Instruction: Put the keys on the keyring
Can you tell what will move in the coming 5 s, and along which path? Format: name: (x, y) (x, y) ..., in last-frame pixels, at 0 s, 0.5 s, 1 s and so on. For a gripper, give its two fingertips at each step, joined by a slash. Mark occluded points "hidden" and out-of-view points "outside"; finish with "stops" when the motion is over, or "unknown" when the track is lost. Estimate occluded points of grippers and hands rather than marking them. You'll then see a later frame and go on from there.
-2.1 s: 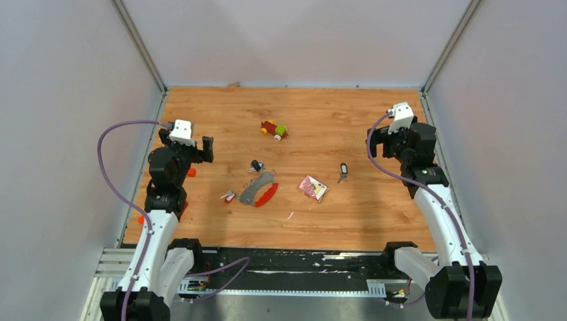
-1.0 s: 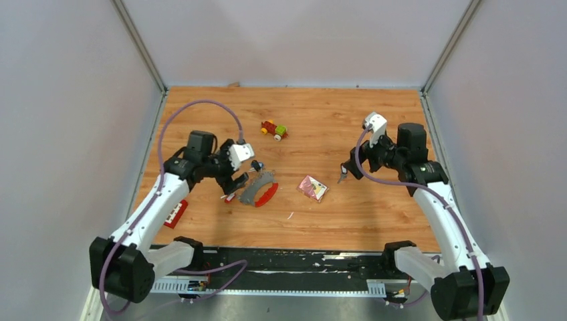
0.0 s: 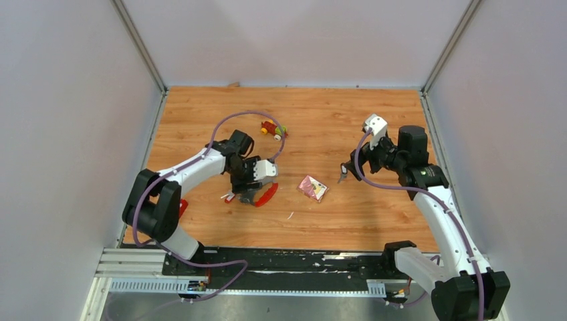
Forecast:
large grey and red keyring: (259, 190) (260, 192) (263, 196) (263, 195) (262, 191) (263, 184) (272, 186) (280, 185) (282, 189) (289, 180) (290, 181)
key with blue tag: hidden hidden hidden hidden hidden (246, 195) (253, 194) (258, 193) (257, 202) (268, 184) (270, 186)
robot's left gripper: (246, 177)/(247, 193) (241, 186)/(241, 191) (245, 181)/(245, 181) (250, 174)/(254, 183) (253, 185)/(253, 186) (252, 176)/(252, 176) (261, 180)/(261, 180) (270, 178)/(270, 178) (271, 183)/(271, 183) (270, 159)/(271, 183) (274, 166)/(273, 182)
robot's right gripper: (345, 165)/(363, 147) (344, 166)/(362, 149) (343, 167)/(362, 149) (343, 167)/(361, 149) (344, 167)/(362, 150) (344, 167)/(362, 150) (321, 177)/(330, 153) (298, 189)/(299, 168) (286, 184)/(286, 183) (296, 176)/(296, 174) (296, 178)/(296, 176)

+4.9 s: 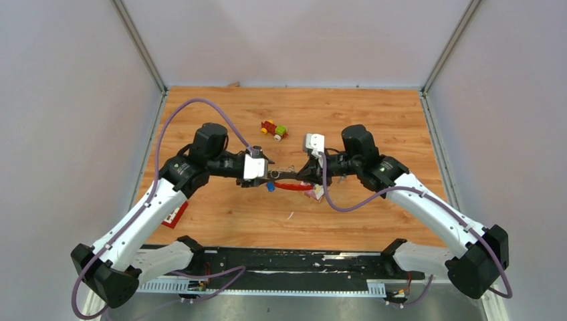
large grey and red keyring: (291, 180) (290, 187) (290, 190) (290, 195) stops
key with blue tag: (270, 186) hidden (267, 201) (266, 199) (266, 201) (267, 204) (267, 203) (268, 205) (269, 210) (279, 211) (281, 213)
robot's left gripper: (274, 164)/(273, 181) (276, 174)/(272, 187) (272, 175)/(267, 190) (282, 170)/(278, 182) (291, 180)/(288, 190) (296, 182)/(294, 189) (295, 184)/(294, 189) (294, 188)/(294, 189) (292, 188)/(292, 188) (288, 191)/(288, 191) (283, 191)/(283, 191)
robot's right gripper: (296, 177)/(297, 176) (295, 182)/(295, 181) (294, 185)/(294, 184) (293, 191)/(293, 189) (294, 192)/(294, 191) (294, 192)/(293, 191) (294, 192)/(293, 191) (293, 192)/(293, 191) (292, 194)/(292, 187) (294, 194)/(294, 189) (295, 193)/(295, 192)

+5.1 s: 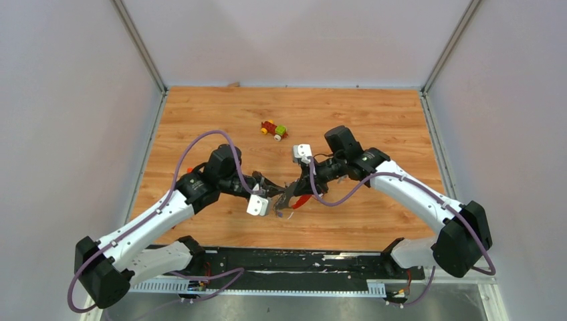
key with blue tag: (279, 214) (272, 214) (273, 215) (274, 215) (279, 218) (288, 220) (283, 223) stops

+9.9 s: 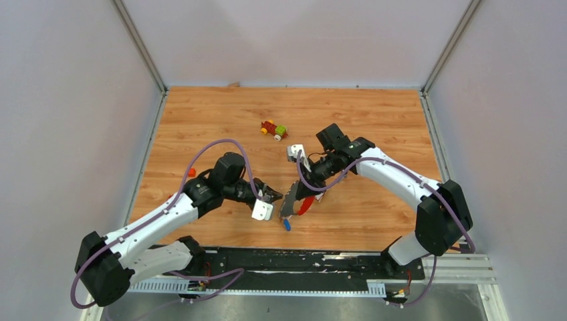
key with blue tag: (287, 224) (287, 224) (287, 224) (289, 225) (288, 224) (289, 224) (290, 225) (292, 227) (292, 230) (296, 234) (297, 235)
robot's left gripper: (282, 197)/(282, 197) (283, 195)/(281, 200) (284, 195)/(281, 204) (285, 198)/(283, 202) (285, 198)/(284, 200) (284, 200)/(284, 200) (282, 201)/(282, 201) (282, 200)/(282, 200) (281, 195)/(280, 197) (289, 183)/(286, 195) (291, 191)/(291, 193)

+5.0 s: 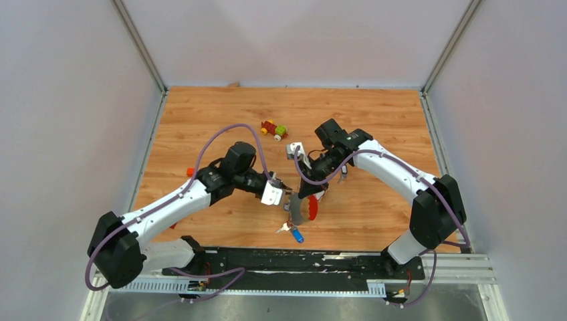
large grey and red keyring: (303, 208) (305, 208) (304, 208) (302, 208) (292, 191) (294, 183) (297, 185) (295, 184) (297, 184) (296, 184) (292, 186)
key with blue tag: (297, 235) (300, 236) (301, 236) (301, 236) (288, 215) (297, 200) (299, 202) stops
key with red tag: (286, 227) (289, 227) (289, 228) (289, 228) (281, 204) (295, 208) (301, 207) (294, 205) (297, 208) (296, 207) (291, 207)
robot's left gripper: (291, 191)/(291, 193) (292, 193)/(292, 193) (293, 192)/(293, 193) (292, 193)/(292, 193) (289, 182)/(289, 182) (294, 178)/(294, 178) (297, 180)/(297, 180) (296, 180)/(296, 180) (296, 179)/(296, 179) (296, 180)/(296, 180) (294, 180)/(294, 185)
robot's right gripper: (299, 197)/(299, 197) (300, 197)/(300, 197) (299, 197)/(299, 197) (298, 197)/(298, 197) (295, 186)/(293, 177) (300, 177)/(299, 170) (298, 178)/(298, 174) (297, 179)/(296, 176) (296, 182)/(296, 177) (296, 179)/(296, 178) (296, 182)/(296, 182)

